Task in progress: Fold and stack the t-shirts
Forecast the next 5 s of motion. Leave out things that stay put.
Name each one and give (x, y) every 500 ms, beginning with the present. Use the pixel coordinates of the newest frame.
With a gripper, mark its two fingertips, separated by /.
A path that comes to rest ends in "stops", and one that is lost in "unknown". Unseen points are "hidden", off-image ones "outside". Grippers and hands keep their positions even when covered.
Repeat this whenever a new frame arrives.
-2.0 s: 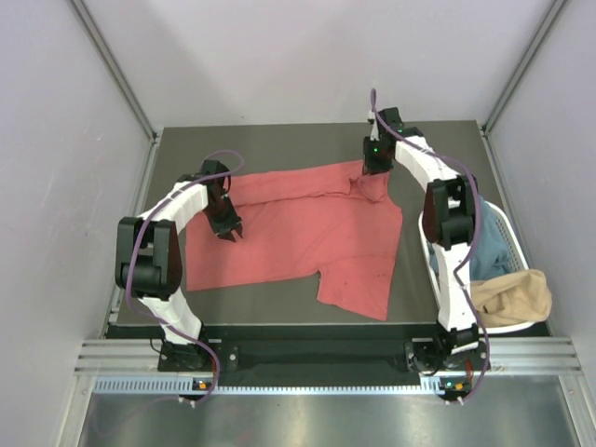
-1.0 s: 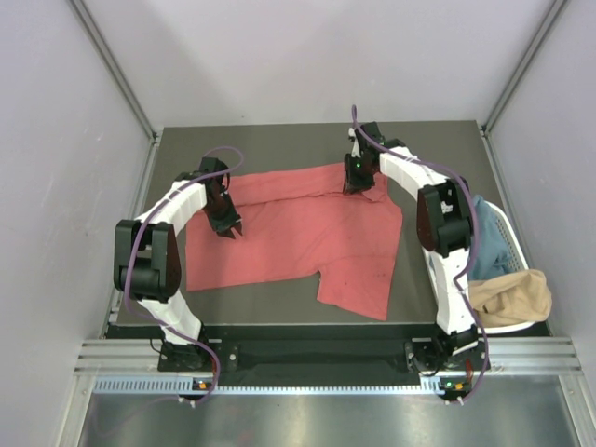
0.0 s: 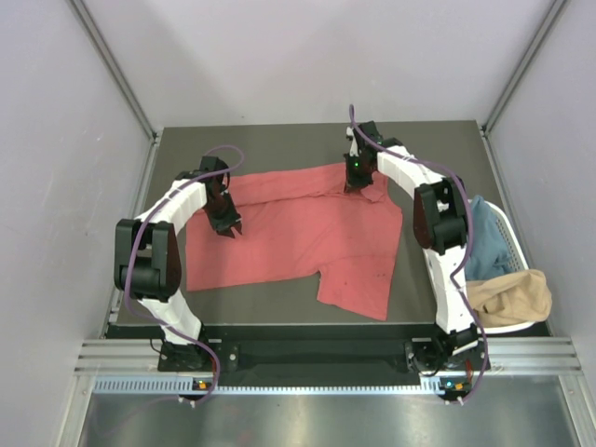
robot's right gripper: (346, 192)/(346, 192) (341, 205)/(341, 205) (331, 223)/(331, 223) (329, 220)/(339, 224) (374, 212)/(374, 212) (375, 213)/(376, 214) (376, 206)/(379, 207) (376, 208)/(379, 208) (378, 209)/(378, 209) (381, 208)/(381, 208) (383, 215)/(383, 215)

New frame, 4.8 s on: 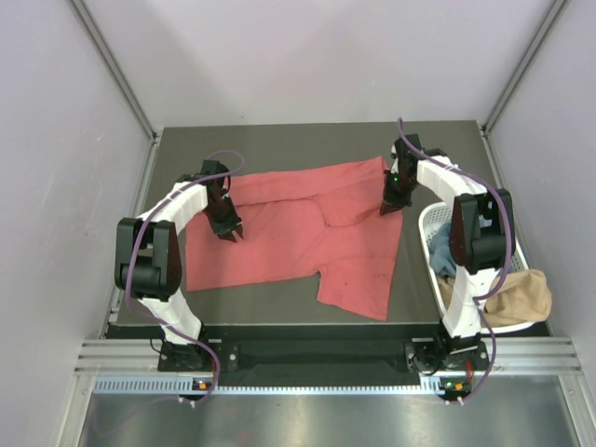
robot's left gripper: (236, 240)/(242, 238) (236, 241)/(242, 238) (236, 241)/(242, 238) (240, 232)/(245, 229) (269, 226)/(275, 223) (307, 227)/(314, 223) (325, 224)/(331, 219) (332, 223)/(335, 221) (333, 223)/(333, 223) (325, 232)/(327, 230) (319, 228)/(325, 225)
robot's right gripper: (383, 213)/(383, 213) (383, 215)/(383, 215) (386, 213)/(392, 216) (379, 176)/(386, 179) (376, 161)/(383, 164) (376, 162)/(383, 164) (378, 160)/(383, 162) (377, 160)/(381, 162) (377, 160)/(381, 162) (377, 160)/(381, 162) (381, 169)/(389, 172)

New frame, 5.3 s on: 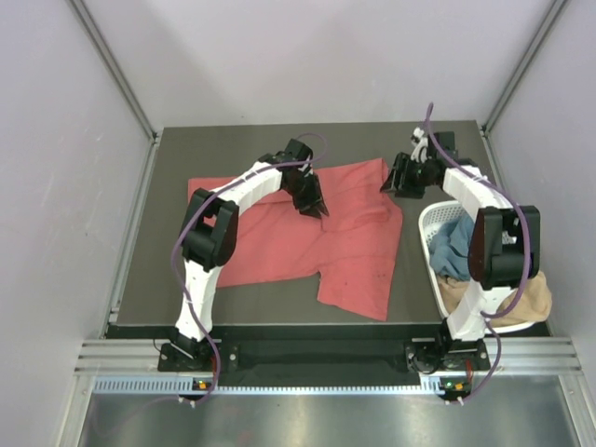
robot's left gripper: (322, 217)/(328, 214) (329, 211)/(335, 208) (324, 214)/(330, 211) (320, 212)/(326, 209) (318, 215)/(324, 212) (318, 215)/(324, 212) (322, 221)/(328, 218) (323, 228)/(329, 225) (328, 228)/(328, 228) (326, 226)/(326, 226) (320, 231)/(324, 229)
robot's right gripper: (382, 191)/(394, 195) (375, 208)/(387, 211) (370, 213)/(382, 217) (375, 218)/(381, 220) (374, 222)/(374, 222) (381, 227)/(381, 227) (381, 222)/(381, 222) (381, 222)/(381, 222) (380, 222)/(381, 222) (386, 222)/(387, 223) (387, 229)/(389, 230)

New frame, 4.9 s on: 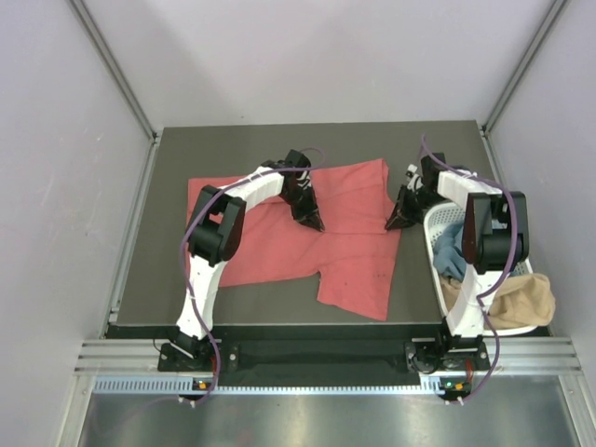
red t-shirt: (302, 234) (302, 234) (302, 234) (302, 234) (303, 230) (306, 223) stops
robot's left gripper: (322, 230)/(324, 229) (313, 228)/(322, 224) (255, 195)/(261, 191) (221, 193)/(226, 187) (213, 203)/(217, 198) (213, 195)/(217, 190) (205, 201)/(214, 190) (216, 224)/(228, 214) (220, 263)/(230, 253) (221, 270)/(230, 260) (218, 271)/(227, 262)
robot's right gripper: (387, 228)/(388, 229) (384, 192)/(392, 195) (376, 162)/(383, 165) (373, 163)/(378, 166) (381, 158)/(381, 158) (385, 150)/(385, 150) (387, 145)/(398, 152) (396, 163)/(416, 168) (387, 282)/(401, 283) (390, 293)/(400, 294) (392, 295)/(399, 296)

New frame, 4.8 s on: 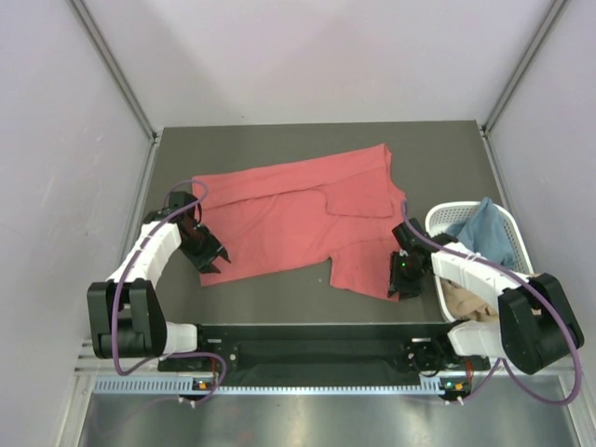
red t-shirt: (306, 222) (306, 222) (306, 222) (306, 222) (306, 222) (305, 224) (304, 225) (303, 220) (301, 212) (300, 205) (299, 203)
robot's left gripper: (220, 271)/(229, 262) (213, 273)/(222, 264) (201, 292)/(208, 283) (200, 289)/(208, 278) (204, 285)/(207, 280) (205, 285)/(205, 285) (201, 291)/(201, 291) (195, 273)/(195, 273) (190, 249)/(190, 249) (192, 236)/(192, 236) (195, 231)/(195, 231)
robot's right gripper: (390, 294)/(400, 296) (394, 295)/(395, 295) (393, 294)/(393, 294) (390, 294)/(390, 294) (389, 294)/(389, 294) (393, 290)/(393, 290) (404, 299)/(404, 299) (411, 250)/(411, 250) (404, 206)/(404, 206) (395, 182)/(395, 182) (390, 174)/(390, 174)

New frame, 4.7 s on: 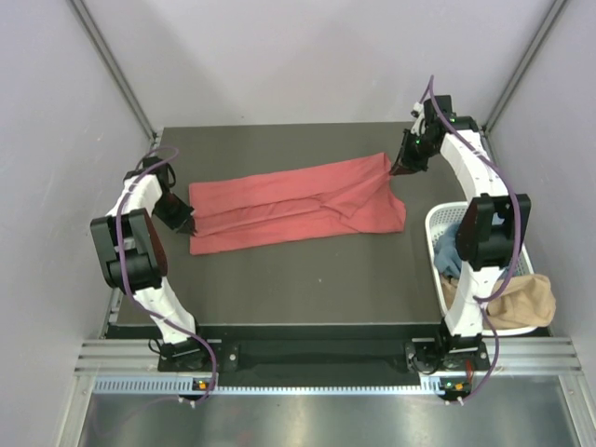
robot's left gripper: (194, 233)/(194, 233) (195, 226)/(195, 226) (197, 221)/(197, 221) (197, 222)/(198, 222) (191, 224)/(199, 216) (182, 222)/(193, 211) (198, 237)/(204, 231) (206, 241)/(209, 237) (203, 251)/(207, 246) (192, 256)/(197, 251) (207, 233)/(211, 229)
robot's right gripper: (392, 174)/(392, 174) (389, 171)/(389, 171) (382, 171)/(382, 171) (382, 165)/(382, 165) (381, 169)/(381, 169) (375, 155)/(379, 162) (393, 167)/(402, 173) (384, 200)/(384, 200) (402, 218)/(402, 218) (398, 214)/(400, 214) (370, 202)/(381, 204)

